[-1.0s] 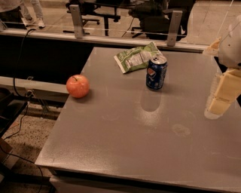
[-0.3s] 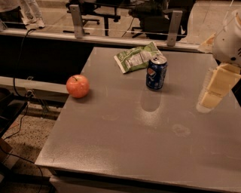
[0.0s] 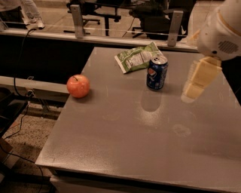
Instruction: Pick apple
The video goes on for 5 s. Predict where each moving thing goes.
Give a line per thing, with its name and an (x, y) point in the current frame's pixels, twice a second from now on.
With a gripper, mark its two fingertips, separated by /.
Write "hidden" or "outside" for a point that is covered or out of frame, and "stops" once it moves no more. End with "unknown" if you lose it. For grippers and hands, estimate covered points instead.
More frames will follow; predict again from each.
robot gripper: (186, 100)/(185, 92) (162, 87)/(162, 79) (140, 81)/(141, 73) (121, 82)/(123, 74) (106, 90)/(108, 80) (94, 96)/(97, 83) (83, 101)/(87, 86) (77, 102)/(82, 84) (75, 103)/(81, 83) (75, 100)/(81, 82) (77, 96)/(81, 81)

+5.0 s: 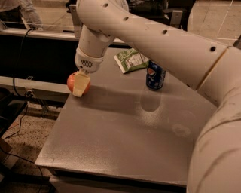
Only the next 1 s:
red apple: (79, 84) (83, 71) (86, 58)
robot gripper: (77, 96)/(81, 81) (82, 83)/(85, 69) (87, 71)/(90, 58)

